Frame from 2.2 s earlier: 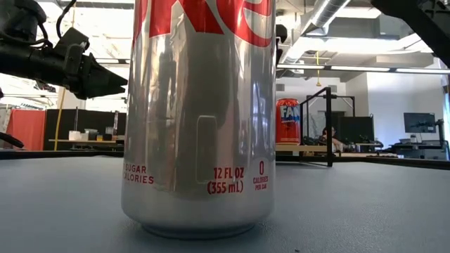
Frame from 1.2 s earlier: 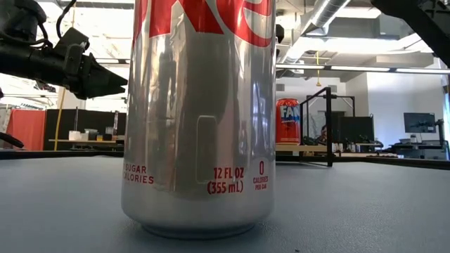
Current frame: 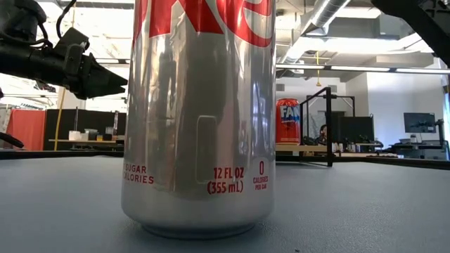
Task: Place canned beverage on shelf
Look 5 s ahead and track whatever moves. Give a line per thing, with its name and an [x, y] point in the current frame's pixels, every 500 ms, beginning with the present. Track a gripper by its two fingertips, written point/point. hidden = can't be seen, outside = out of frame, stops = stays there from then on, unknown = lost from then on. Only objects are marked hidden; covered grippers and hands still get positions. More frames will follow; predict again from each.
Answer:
robot's right gripper: [248, 92]/[245, 97] [242, 91]/[243, 97] [245, 89]/[243, 97] [271, 69]/[264, 80] [290, 44]/[279, 61] [261, 55]/[255, 65] [240, 71]/[233, 83] [236, 79]/[230, 89] [233, 82]/[230, 91] [226, 78]/[235, 88] [228, 75]/[239, 85]

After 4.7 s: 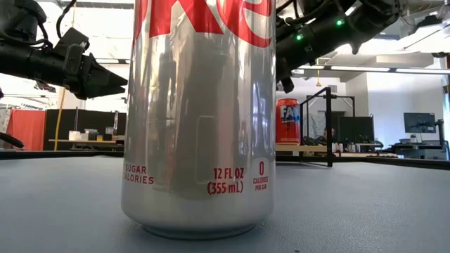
robot's right gripper: [227, 75]/[237, 86] [228, 75]/[239, 84] [206, 61]/[217, 68] [199, 75]/[210, 80] [202, 78]/[213, 83] [203, 80]/[213, 86] [203, 81]/[214, 88] [203, 83]/[216, 91] [210, 77]/[223, 85] [212, 46]/[222, 60] outside

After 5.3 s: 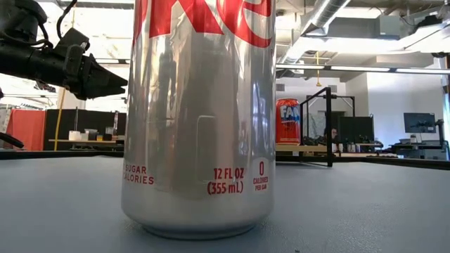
silver Diet Coke can: [200, 110] [200, 110] [200, 110] [200, 110] [200, 110] [202, 106] [227, 69] [252, 46] [258, 72] [256, 86] [244, 96]
robot's right gripper: outside outside outside outside/[235, 2] outside/[223, 62] outside/[225, 69] outside outside/[245, 9] [244, 57]/[243, 63] [251, 49]/[253, 61] [238, 77]/[241, 84]

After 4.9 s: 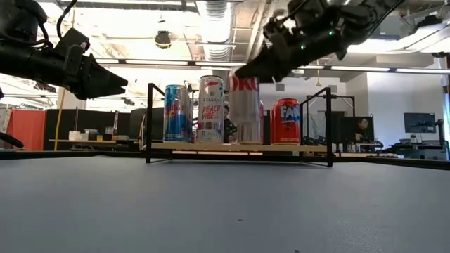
silver Diet Coke can: [244, 95] [246, 103] [247, 110] [248, 117] stops
robot's right gripper: [238, 71]/[241, 78] [237, 94]/[242, 100] [236, 91]/[241, 97] [238, 93]/[245, 98] [239, 94]/[246, 99] [240, 97]/[250, 103] [239, 96]/[251, 102] [232, 83]/[243, 88] [242, 76]/[252, 76] [262, 88]/[262, 88] [262, 99]/[262, 99]

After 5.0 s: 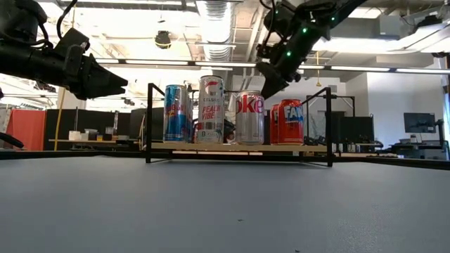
robot's left gripper: [125, 90]/[127, 84] [125, 90]/[127, 84] [125, 90]/[127, 84] [125, 90]/[127, 84] [125, 90]/[127, 84] [125, 90]/[127, 84] [103, 15]/outside outside outside outside outside
robot's right gripper: [262, 99]/[262, 99] [260, 98]/[260, 98] [253, 78]/[253, 78] [255, 91]/[255, 91] [253, 89]/[253, 89] [248, 70]/[248, 70] [252, 26]/[252, 26] [251, 7]/[251, 7] [250, 4]/[250, 4] [249, 7]/[249, 7] [242, 23]/[242, 23]

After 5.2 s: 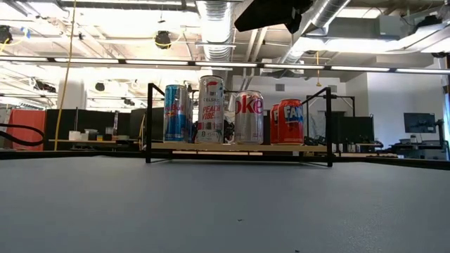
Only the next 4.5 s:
red soda can: hidden hidden hidden hidden [214, 44] [225, 62] [242, 92] [259, 121] [262, 127] [262, 127]
robot's left gripper: outside outside outside outside [187, 56]/[161, 36] [242, 63]/[230, 49] [270, 101]/[251, 97] [269, 113]/[250, 109] [239, 98]/[225, 93] [207, 106]/[199, 106]
robot's right gripper: [241, 26]/[241, 26] [242, 19]/[242, 19] outside outside [364, 59]/[364, 59] [351, 68]/[351, 68] [358, 67]/[358, 67] [371, 78]/[371, 78] [362, 74]/[362, 74] [337, 84]/[337, 84]

